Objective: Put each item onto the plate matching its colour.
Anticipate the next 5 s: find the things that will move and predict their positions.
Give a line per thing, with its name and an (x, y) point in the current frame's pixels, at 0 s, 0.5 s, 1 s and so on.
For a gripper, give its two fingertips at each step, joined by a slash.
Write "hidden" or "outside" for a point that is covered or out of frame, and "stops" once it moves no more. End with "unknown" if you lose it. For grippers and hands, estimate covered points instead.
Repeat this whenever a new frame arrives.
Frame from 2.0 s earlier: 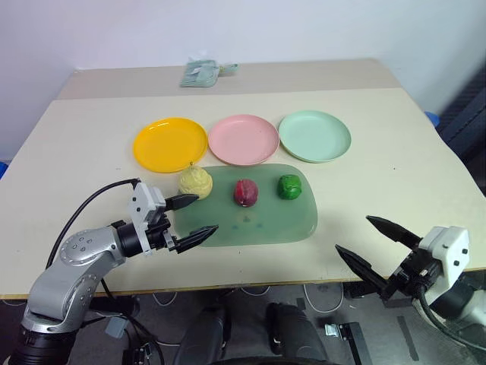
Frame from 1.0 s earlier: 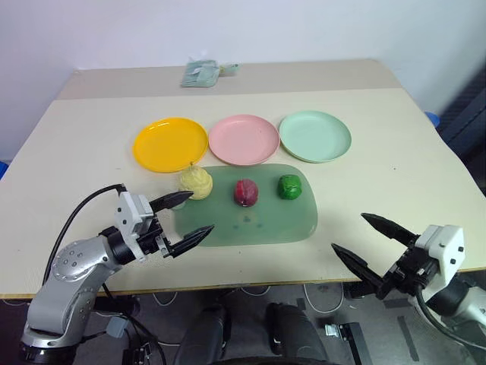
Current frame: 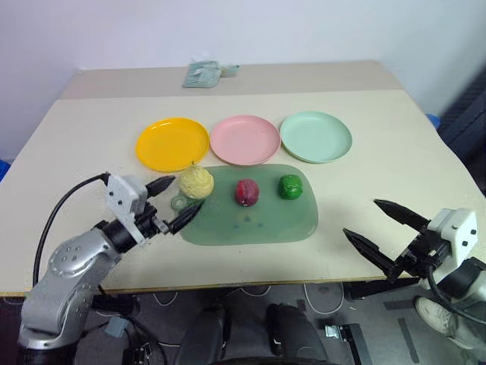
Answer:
pale yellow pear: (196, 182) (196, 182) (198, 181) (198, 181) (198, 181) (198, 181) (198, 181) (186, 163) (173, 136) stops
left gripper: (175, 177)/(204, 201) (169, 170)/(200, 180) (150, 176)/(183, 183) (153, 172)/(185, 179) (163, 171)/(193, 179) (167, 168)/(198, 176) (179, 166)/(208, 174) (173, 152)/(194, 155) (159, 127)/(180, 126) (159, 125)/(187, 124) (184, 136)/(216, 144)
right gripper: (374, 200)/(342, 229) (318, 216)/(295, 269) (285, 142)/(264, 172) (295, 147)/(273, 175) (295, 151)/(273, 181) (295, 152)/(273, 182) (299, 150)/(277, 179) (301, 148)/(278, 177) (301, 142)/(278, 172) (303, 140)/(279, 168) (314, 148)/(289, 175)

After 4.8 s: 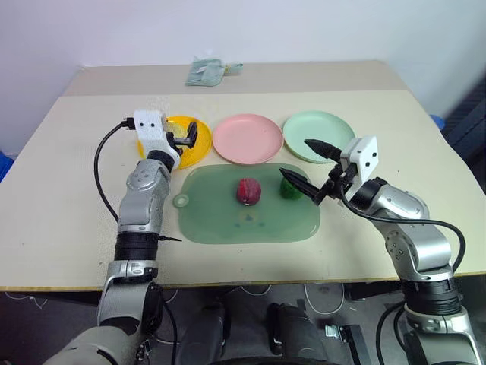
dark red fruit: (248, 192) (248, 192) (249, 189) (256, 158) (255, 138) (246, 144) (244, 148) (246, 148) (246, 148) (241, 148) (238, 148)
green lime: (291, 186) (291, 186) (292, 186) (293, 186) (293, 186) (288, 186) (287, 186) (289, 184) (310, 131) (318, 129) (321, 139)
left gripper: (156, 122)/(194, 122) (226, 158)/(248, 179) (238, 172)/(254, 192) (246, 150)/(263, 162) (245, 133)/(263, 138) (234, 135)/(255, 146) (212, 165)/(228, 191) (200, 180)/(213, 213) (200, 160)/(221, 185) (187, 139)/(216, 153) (178, 127)/(210, 136)
right gripper: (305, 141)/(279, 169) (329, 158)/(302, 184) (353, 172)/(323, 198) (360, 171)/(327, 196) (355, 162)/(322, 188) (337, 165)/(307, 188) (308, 171)/(283, 190) (296, 174)/(275, 184) (318, 127)/(298, 130) (324, 117)/(305, 119) (333, 131)/(309, 142)

